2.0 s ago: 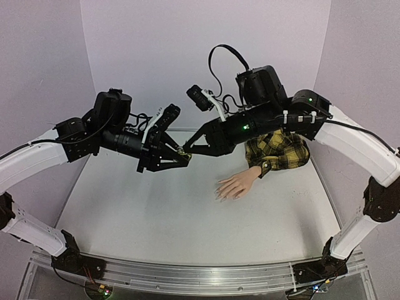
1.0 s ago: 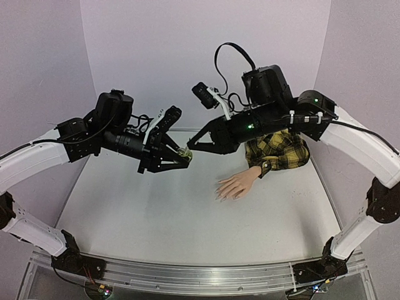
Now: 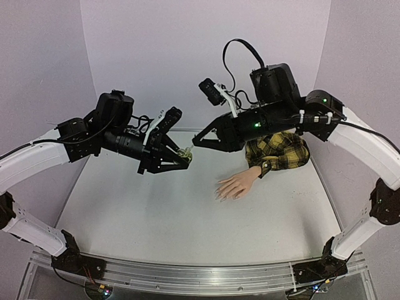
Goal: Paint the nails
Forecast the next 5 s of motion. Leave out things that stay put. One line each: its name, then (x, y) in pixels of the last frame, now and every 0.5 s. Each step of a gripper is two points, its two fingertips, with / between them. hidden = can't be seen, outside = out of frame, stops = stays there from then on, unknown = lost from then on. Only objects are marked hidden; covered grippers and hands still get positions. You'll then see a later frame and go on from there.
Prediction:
yellow nail polish bottle: (185, 154) (181, 153) (177, 152) (163, 132) (150, 129) (139, 120) stops
white polish cap with brush: (196, 141) (212, 146) (228, 150) (242, 169) hidden hidden hidden hidden hidden hidden hidden
left gripper: (185, 154)/(189, 166) (181, 153)/(186, 164) (178, 152)/(183, 162) (163, 131)/(169, 138) (148, 128)/(158, 133) (135, 119)/(146, 124) stops
right gripper: (193, 139)/(194, 144) (209, 144)/(211, 148) (225, 148)/(227, 152) (235, 170)/(236, 173) (219, 188)/(221, 191) (219, 186)/(222, 188) (222, 188)/(224, 190) stops

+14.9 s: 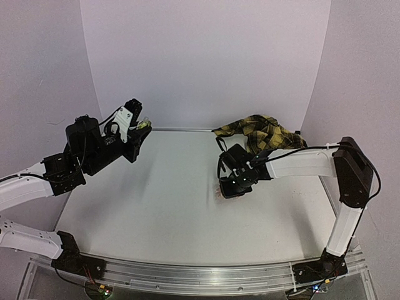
yellow nail polish bottle: (144, 125) (144, 125) (144, 125) (144, 125) (144, 125) (144, 126) (144, 126) (151, 127) (160, 129) (177, 140) (176, 150)
white polish cap with brush: hidden hidden hidden hidden hidden hidden hidden hidden (238, 158) (224, 147) (205, 147)
left gripper: (140, 124)/(151, 128) (140, 124)/(151, 128) (140, 124)/(151, 128) (140, 124)/(151, 128) (140, 124)/(152, 128) (141, 124)/(152, 129) (141, 124)/(152, 129) (148, 126)/(158, 131) (159, 128)/(168, 134) (178, 139)/(182, 148) (177, 149)/(181, 160)
right gripper: (223, 189)/(226, 191) (220, 190)/(223, 192) (223, 186)/(226, 188) (224, 185)/(227, 187) (224, 187)/(227, 188) (224, 188)/(227, 190) (222, 190)/(225, 192) (227, 177)/(229, 179) (236, 155)/(237, 158) (222, 144)/(223, 148) (203, 144)/(204, 148)

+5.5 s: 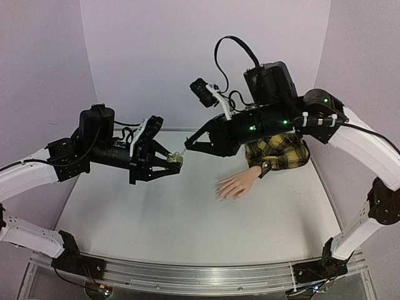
yellow nail polish bottle: (175, 159) (176, 161) (176, 162) (176, 163) (176, 163) (176, 163) (176, 164) (176, 164) (168, 156) (161, 148) (163, 145)
white polish cap with brush: (187, 147) (185, 147) (184, 147) (184, 149) (184, 151) (181, 153) (180, 156) (179, 158) hidden hidden hidden
left gripper: (176, 159)/(179, 170) (176, 160)/(180, 171) (177, 161)/(181, 172) (177, 161)/(181, 172) (177, 161)/(181, 173) (177, 161)/(181, 173) (177, 161)/(181, 174) (177, 162)/(181, 174) (167, 154)/(174, 163) (160, 146)/(169, 153) (162, 143)/(171, 151)
right gripper: (185, 143)/(187, 148) (184, 143)/(185, 148) (182, 144)/(184, 148) (182, 145)/(184, 150) (182, 147)/(184, 152) (179, 150)/(181, 155) (177, 154)/(180, 159) (175, 157)/(178, 161) (168, 148)/(171, 151) (162, 139)/(165, 142) (161, 138)/(172, 137)

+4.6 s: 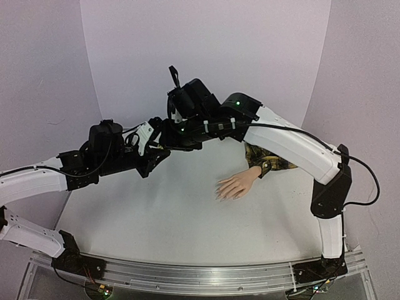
yellow nail polish bottle: (161, 147) (164, 144) (174, 151) (169, 159) (168, 157) (170, 153) (171, 149) (173, 129) hidden hidden (179, 107)
white polish cap with brush: hidden hidden (176, 143) (169, 145) (168, 144) (170, 140) (170, 136) (173, 118) hidden hidden (180, 97)
left gripper: (160, 145)/(170, 152) (162, 142)/(172, 150) (175, 150)/(181, 160) (169, 152)/(173, 168) (169, 150)/(173, 167) (171, 147)/(175, 163) (172, 142)/(177, 158) (174, 126)/(180, 136) (178, 104)/(188, 110) (175, 98)/(185, 105) (180, 105)/(187, 114)
right gripper: (162, 138)/(165, 141) (161, 137)/(175, 135) (187, 146)/(190, 151) (170, 126)/(176, 141) (163, 124)/(170, 137) (160, 125)/(165, 136) (159, 124)/(163, 132) (163, 109)/(164, 115) (177, 95)/(179, 98) (182, 89)/(192, 91) (203, 82)/(199, 95)

